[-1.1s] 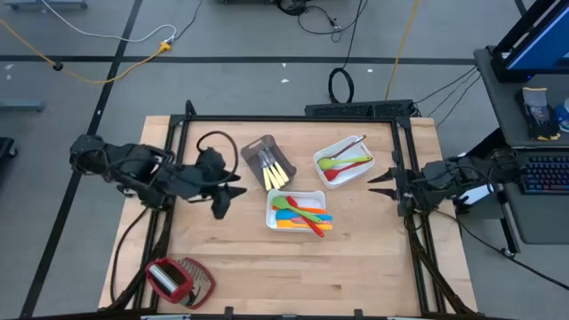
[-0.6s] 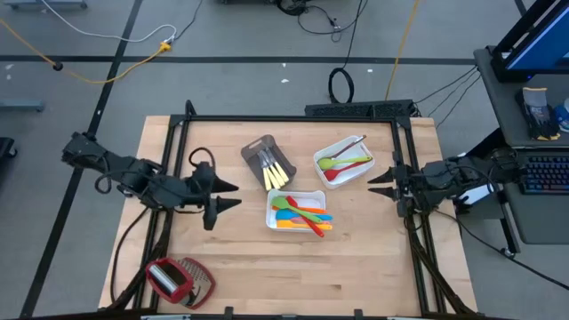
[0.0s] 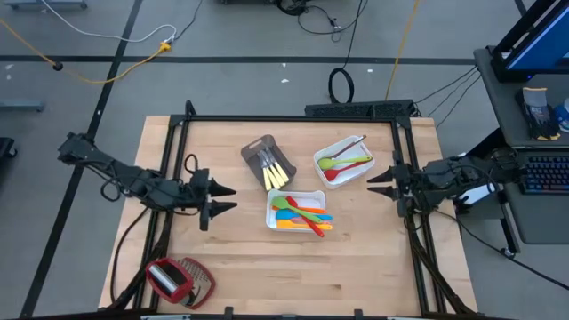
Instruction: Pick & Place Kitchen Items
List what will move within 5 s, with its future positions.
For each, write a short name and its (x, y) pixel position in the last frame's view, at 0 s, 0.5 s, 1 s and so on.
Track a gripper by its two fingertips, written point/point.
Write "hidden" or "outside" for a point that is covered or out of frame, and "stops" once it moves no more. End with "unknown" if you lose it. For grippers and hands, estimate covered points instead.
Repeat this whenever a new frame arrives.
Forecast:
robot's left gripper: (238, 192)/(239, 204) (228, 187)/(228, 198) (232, 186)/(232, 196) (231, 178)/(230, 187) (230, 175)/(231, 185) (230, 176)/(230, 186) (223, 177)/(222, 187) (221, 172)/(223, 181) stops
robot's right gripper: (367, 189)/(366, 183) (376, 184)/(376, 179) (371, 189)/(370, 184) (376, 189)/(375, 184) (364, 200)/(363, 195) (362, 207)/(361, 202) stops

